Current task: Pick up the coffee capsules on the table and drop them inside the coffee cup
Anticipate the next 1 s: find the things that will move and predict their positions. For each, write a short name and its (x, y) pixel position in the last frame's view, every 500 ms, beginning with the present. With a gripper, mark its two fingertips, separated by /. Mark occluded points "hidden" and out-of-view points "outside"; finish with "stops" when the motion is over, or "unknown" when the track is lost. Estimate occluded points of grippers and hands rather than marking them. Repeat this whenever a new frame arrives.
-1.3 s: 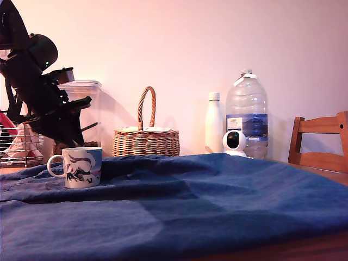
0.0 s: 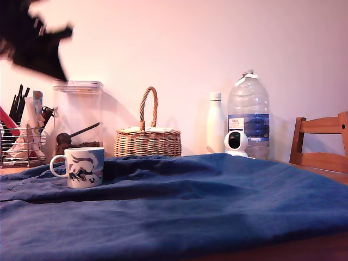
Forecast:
gripper: (67, 80)/(67, 80) (36, 101)/(36, 101) outside

